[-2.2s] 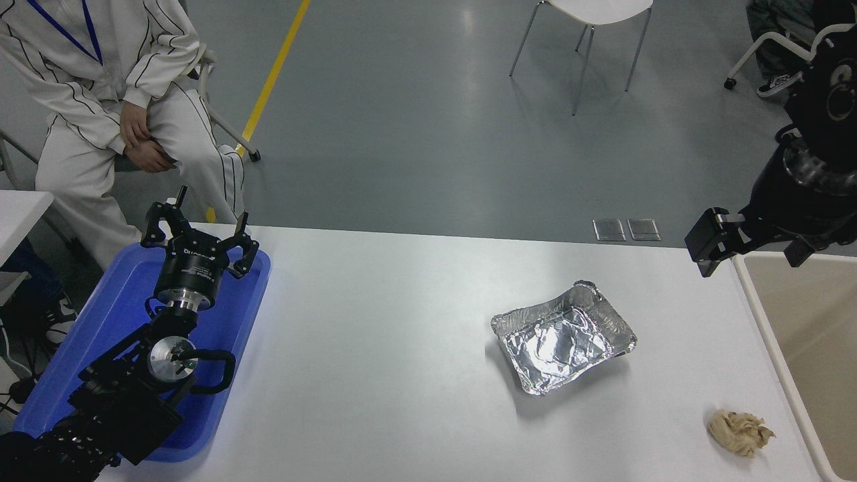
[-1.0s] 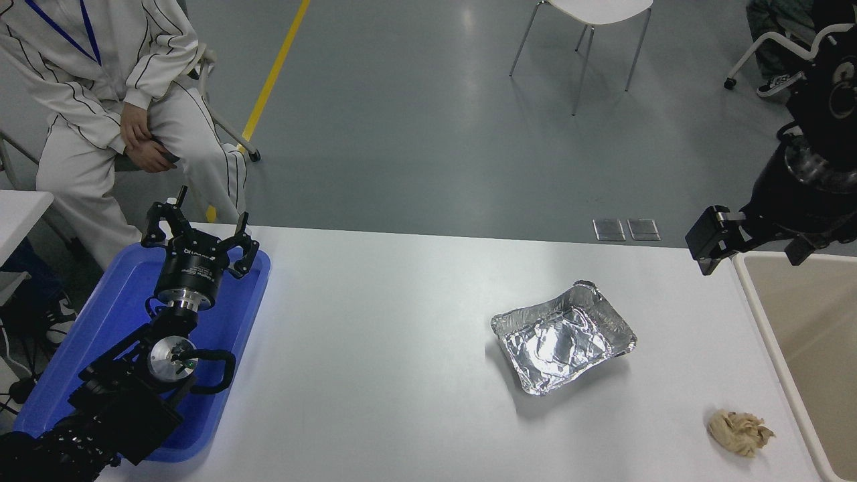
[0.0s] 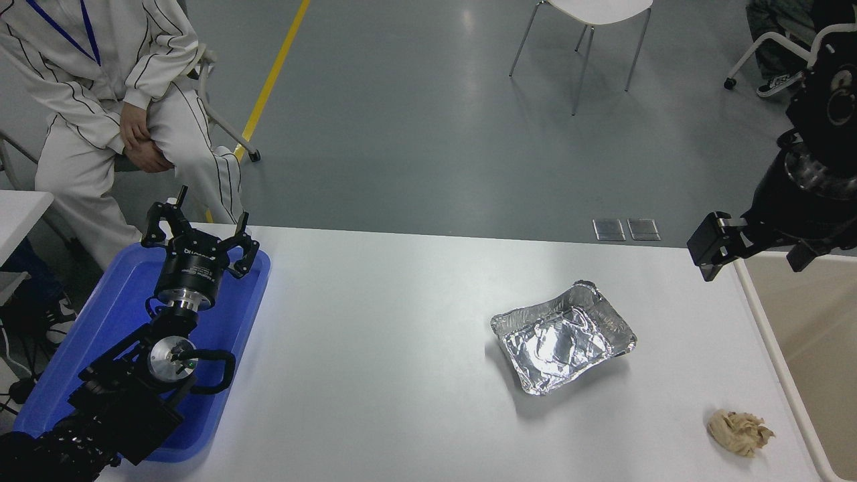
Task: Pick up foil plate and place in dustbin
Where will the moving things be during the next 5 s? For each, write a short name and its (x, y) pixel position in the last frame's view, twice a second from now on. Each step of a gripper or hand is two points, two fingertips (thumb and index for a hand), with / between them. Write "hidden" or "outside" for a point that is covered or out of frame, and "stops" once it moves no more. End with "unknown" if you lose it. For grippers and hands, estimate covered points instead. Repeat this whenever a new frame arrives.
aluminium foil tray: (564, 339) (564, 339) (564, 339) (564, 339) (564, 339) (564, 339) (565, 326) (570, 310) (577, 313) (581, 296) (594, 248)
left hand of person in white: (159, 146)/(171, 166) (159, 146)/(171, 166) (159, 146)/(171, 166) (159, 146)/(171, 166) (159, 146)/(171, 166) (159, 146)/(171, 166) (159, 146)/(171, 166) (159, 147)/(171, 166) (148, 144)/(160, 162) (125, 123)/(137, 139) (101, 99)/(114, 115)
right hand of person in white: (123, 135)/(134, 149) (123, 135)/(134, 149) (123, 135)/(134, 149) (123, 135)/(134, 149) (123, 135)/(134, 149) (123, 135)/(134, 149) (123, 135)/(134, 149) (123, 135)/(134, 149) (117, 133)/(126, 147) (99, 115)/(103, 129) (78, 96)/(80, 108)
robot's right gripper: (715, 274)/(799, 265) (684, 282)/(759, 275) (643, 298)/(705, 297) (634, 307)/(686, 295) (600, 320)/(644, 306) (599, 322)/(639, 312) (620, 326)/(620, 326) (620, 344)/(620, 344) (643, 343)/(643, 343) (650, 326)/(650, 326) (669, 278)/(669, 278)

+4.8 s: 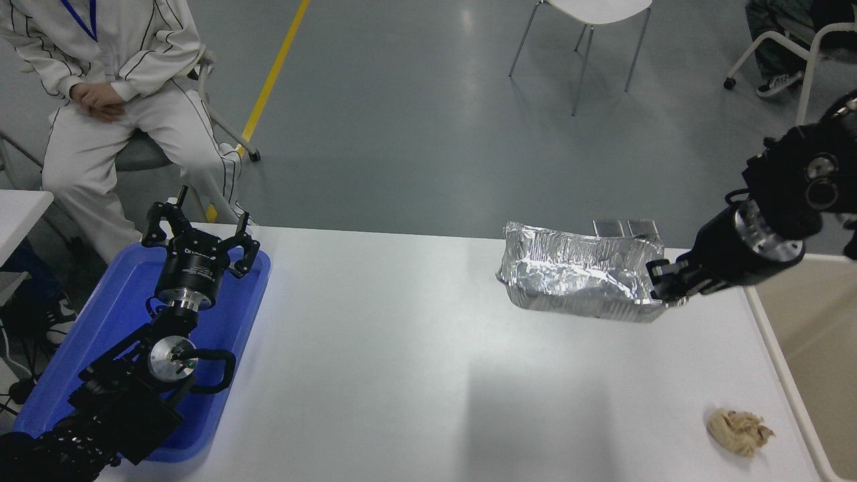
aluminium foil tray: (584, 273) (610, 219) (654, 210) (784, 210) (844, 218) hidden (850, 287) (842, 314) (837, 335) (830, 372) hidden
left hand of person in white: (107, 100)/(119, 115) (96, 98)/(108, 115) (105, 101)/(116, 118) (117, 92)/(133, 108) (133, 92)/(147, 106) (139, 103)/(155, 116) (139, 102)/(153, 115) (134, 101)/(144, 117) (138, 108)/(149, 124) stops
right hand of person in white: (80, 94)/(82, 106) (79, 99)/(80, 112) (89, 100)/(91, 119) (93, 90)/(92, 107) (110, 94)/(111, 111) (118, 104)/(122, 126) (116, 103)/(122, 126) (111, 104)/(115, 123) (117, 110)/(126, 129) stops
robot's right gripper: (662, 300)/(662, 300) (691, 246)/(691, 246) (719, 244)/(719, 244) (856, 262)/(856, 262) outside outside outside outside outside outside outside

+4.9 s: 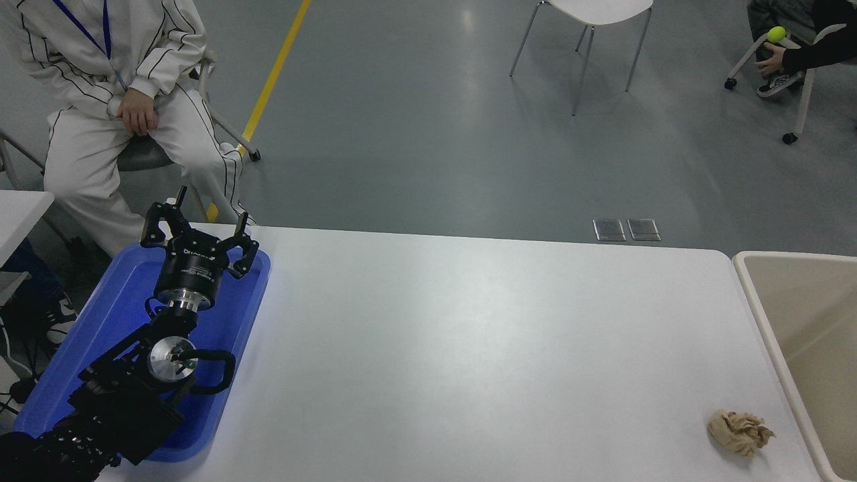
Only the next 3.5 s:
yellow tennis ball: (777, 35) hidden (743, 95) (788, 7) (759, 87) (820, 6) hidden hidden
hand of person in black: (765, 46)/(757, 63) outside (763, 54)/(758, 68) (794, 4)/(779, 11) (770, 42)/(759, 61) outside outside outside
robot's right gripper: outside outside outside (793, 361)/(854, 403) (723, 329)/(788, 359) (676, 252)/(747, 258) (627, 237)/(698, 225) (648, 234)/(723, 224)

